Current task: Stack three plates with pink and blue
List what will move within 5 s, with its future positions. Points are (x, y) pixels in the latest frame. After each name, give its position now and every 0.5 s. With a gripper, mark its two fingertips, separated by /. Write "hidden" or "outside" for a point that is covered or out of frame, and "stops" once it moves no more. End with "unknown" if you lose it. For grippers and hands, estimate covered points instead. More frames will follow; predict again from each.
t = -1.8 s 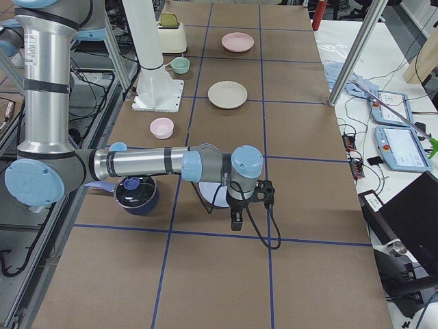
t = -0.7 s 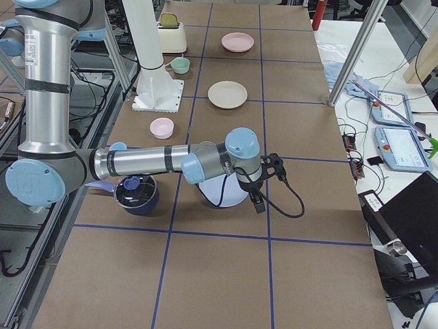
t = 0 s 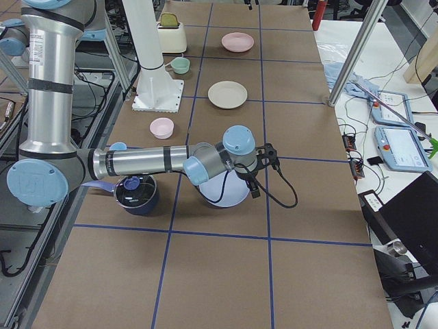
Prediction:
pink plate: (237, 42) (237, 42) (237, 42) (238, 42) (239, 42) (236, 56) (232, 75) (228, 86) (227, 90) stops
left gripper: (256, 197)/(255, 192) (253, 200)/(253, 194) (250, 202)/(250, 196) (249, 202)/(249, 197) (249, 203)/(249, 197) (248, 203)/(248, 198) (247, 204)/(247, 198) (247, 204)/(247, 198) (244, 204)/(245, 198) (240, 204)/(241, 199) (228, 208)/(230, 203)
right gripper: (250, 10)/(257, 5) (246, 22)/(250, 18) (241, 34)/(243, 32) (242, 36)/(243, 34) (244, 34)/(246, 32) (241, 48)/(243, 46) (237, 66)/(238, 64) (232, 76)/(234, 74) (232, 73)/(235, 70) (233, 63)/(239, 60) (238, 44)/(246, 40)

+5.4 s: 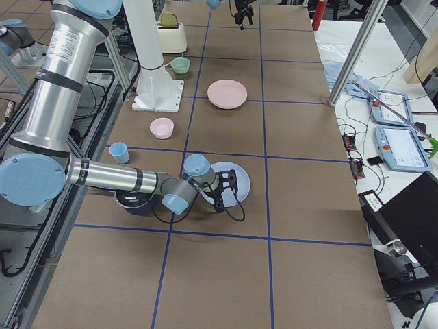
light blue plate: (225, 184) (225, 184) (227, 172) (231, 154) (241, 113) (240, 89) (229, 85) (228, 88) (228, 90) stops
left gripper: (219, 212)/(222, 207) (215, 214)/(219, 209) (222, 200)/(225, 196) (229, 179)/(231, 177) (237, 136)/(239, 134) (235, 108)/(237, 107) (224, 99)/(227, 98) (238, 108)/(241, 106) (252, 117)/(255, 114) (266, 126)/(269, 122) (264, 166)/(266, 161)
right gripper: (242, 29)/(251, 25) (242, 29)/(251, 24) (242, 30)/(251, 24) (242, 28)/(251, 22) (244, 14)/(251, 8) (244, 6)/(252, 0) (244, 5)/(251, 0) outside outside outside outside

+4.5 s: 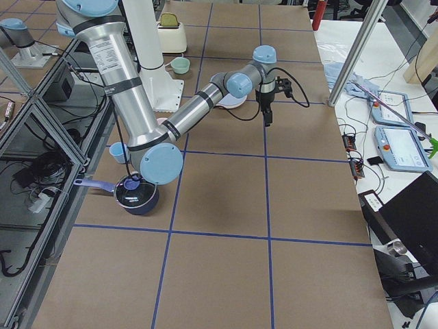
left gripper: (267, 127)/(270, 123) (264, 169)/(266, 164) (260, 211)/(261, 205) (253, 226)/(254, 219) (245, 230)/(246, 224) (241, 234)/(241, 227) stops

